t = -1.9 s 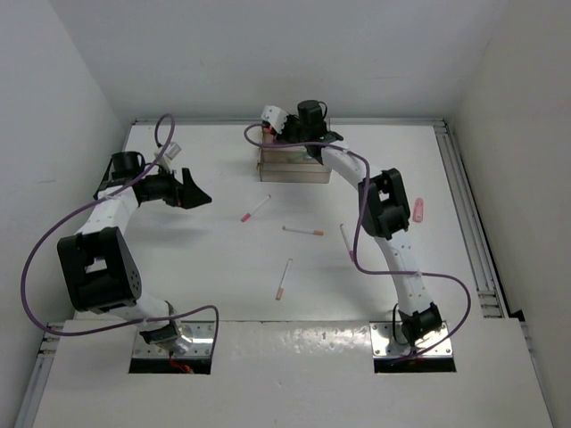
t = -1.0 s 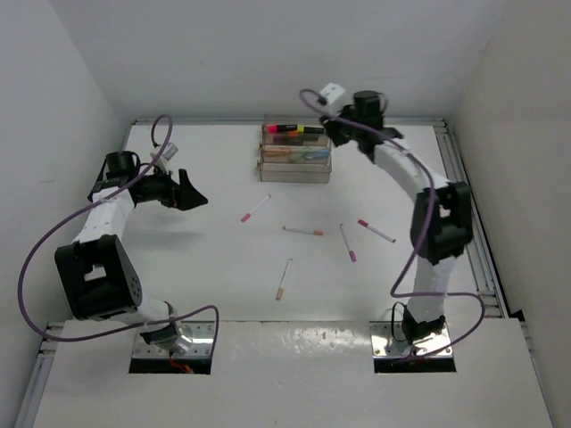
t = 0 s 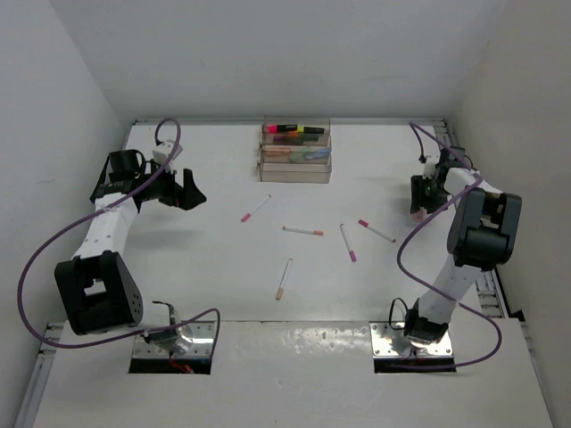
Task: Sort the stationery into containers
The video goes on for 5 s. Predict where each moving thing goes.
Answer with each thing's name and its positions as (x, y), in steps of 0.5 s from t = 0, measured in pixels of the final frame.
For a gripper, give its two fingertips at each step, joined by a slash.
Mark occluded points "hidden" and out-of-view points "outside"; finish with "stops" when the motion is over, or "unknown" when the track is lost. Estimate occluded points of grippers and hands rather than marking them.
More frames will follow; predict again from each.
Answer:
pink correction tape: (418, 210) hidden (325, 122) hidden hidden (285, 154) (285, 154) (285, 154) (285, 154) hidden hidden
white marker with pink cap: (256, 208) (256, 208) (256, 208) (256, 208) (256, 208) (256, 208) (256, 208) (256, 208) (258, 204) (269, 183) (276, 169)
left gripper: (207, 198)/(203, 202) (207, 198)/(203, 202) (212, 196)/(209, 200) (214, 193)/(210, 196) (214, 193)/(211, 196) (223, 196)/(209, 207) (253, 198)/(243, 217) (258, 204)/(249, 202) (267, 206)/(263, 205) (276, 185)/(271, 184) (284, 170)/(280, 168)
right gripper: (411, 213)/(425, 212) (412, 216)/(419, 215) (336, 143)/(330, 135) (289, 141)/(284, 134) (285, 152)/(279, 145) (299, 161)/(288, 152) (368, 206)/(354, 195) (384, 229)/(369, 217) (391, 233)/(376, 219) stops

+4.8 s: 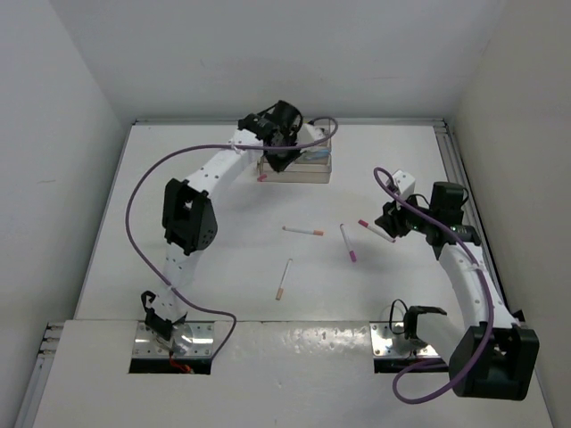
white marker with pink cap: (276, 169) hidden hidden (291, 170) stops
white marker with salmon cap: (303, 230) (303, 230) (303, 230) (303, 230) (303, 230) (303, 230) (303, 230) (300, 213) (282, 164) (263, 166) (268, 146)
left gripper: (281, 171)/(277, 170) (289, 167)/(285, 165) (293, 168)/(289, 164) (289, 153)/(280, 156) (255, 152)/(241, 161) (235, 172)/(219, 181) (233, 184)/(216, 195) (238, 192)/(220, 205) (255, 190)/(235, 201) (270, 174)/(256, 181) (272, 157)/(268, 159)
right gripper: (392, 237)/(376, 222) (392, 238)/(376, 223) (393, 244)/(376, 230) (380, 243)/(361, 234) (333, 227)/(317, 224) (302, 233)/(291, 225) (300, 232)/(293, 227) (298, 213)/(295, 210) (281, 163)/(278, 160) (266, 165)/(260, 161) (312, 169)/(298, 161)

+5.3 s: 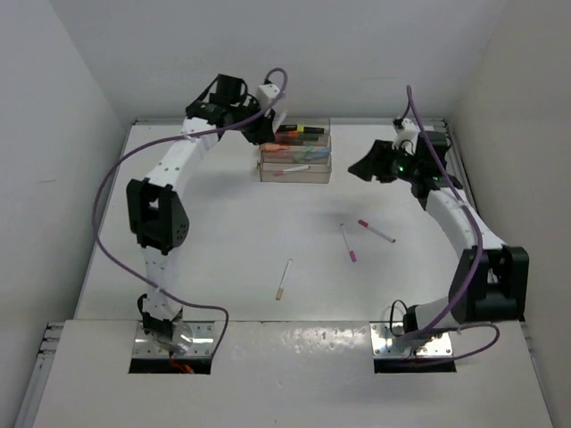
white marker with salmon cap: (276, 128) hidden (288, 166) stops
white marker with dark pink cap: (377, 231) (377, 231) (377, 231) (377, 231) (377, 231) (367, 221) (297, 133) hidden (302, 170) stops
left gripper: (273, 141)/(268, 144) (280, 163)/(275, 164) (282, 167)/(277, 167) (278, 159)/(266, 165) (254, 167)/(237, 174) (251, 172)/(229, 181) (250, 175)/(228, 184) (250, 184)/(228, 192) (270, 232)/(254, 240) (295, 277)/(285, 286) (301, 279)/(295, 280)
right gripper: (366, 180)/(348, 169) (385, 222)/(369, 210) (391, 236)/(377, 229) (384, 223)/(373, 217) (374, 235)/(365, 223) (366, 223)/(363, 218) (300, 140)/(298, 135) (299, 170)/(295, 165) (335, 182)/(315, 168) (384, 211)/(370, 202) (396, 212)/(380, 202)

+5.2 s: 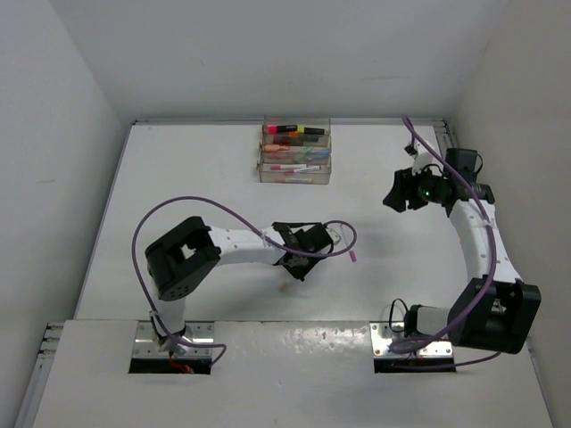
white marker with orange cap: (294, 276) (296, 249) (298, 237) (297, 236) (295, 231) hidden hidden (293, 178) stops
white marker with magenta cap: (348, 243) (348, 243) (348, 243) (348, 243) (348, 243) (348, 243) (348, 243) (348, 243) (348, 243) (348, 243) (326, 210)
left gripper: (303, 279)/(299, 278) (302, 248)/(298, 249) (302, 232)/(298, 234) (305, 226)/(295, 232) (288, 210)/(270, 217) (249, 186)/(226, 189) (240, 182)/(215, 184) (238, 180)/(215, 184) (234, 183)/(215, 192) (233, 190)/(216, 199) (248, 198)/(228, 210)
right gripper: (400, 212)/(384, 202) (358, 234)/(352, 212) (316, 243)/(323, 221) (290, 239)/(301, 228) (287, 214)/(290, 208) (287, 163)/(288, 158) (291, 165)/(289, 159) (316, 184)/(308, 175) (354, 217)/(342, 211) (349, 231)/(341, 232) (324, 204)/(320, 204)

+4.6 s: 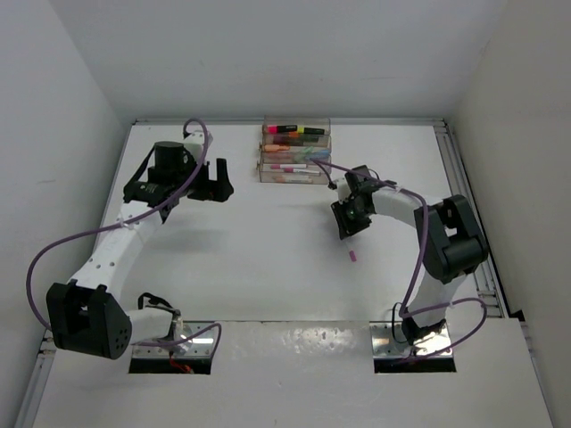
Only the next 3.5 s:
white marker with magenta cap: (348, 243) (317, 198) (280, 181) (265, 176) hidden (290, 167) stops
left gripper: (233, 192)/(217, 201) (253, 201)/(233, 213) (275, 192)/(251, 205) (279, 186)/(271, 189) (283, 174)/(278, 175) (284, 169)/(279, 170) (292, 155)/(280, 163) (296, 147)/(281, 159)
right gripper: (347, 235)/(341, 238) (316, 192)/(311, 190) (278, 174)/(274, 172) (271, 170)/(262, 165) (350, 186)/(334, 174) (402, 210)/(382, 194) (402, 214)/(382, 199) (402, 217)/(383, 202)

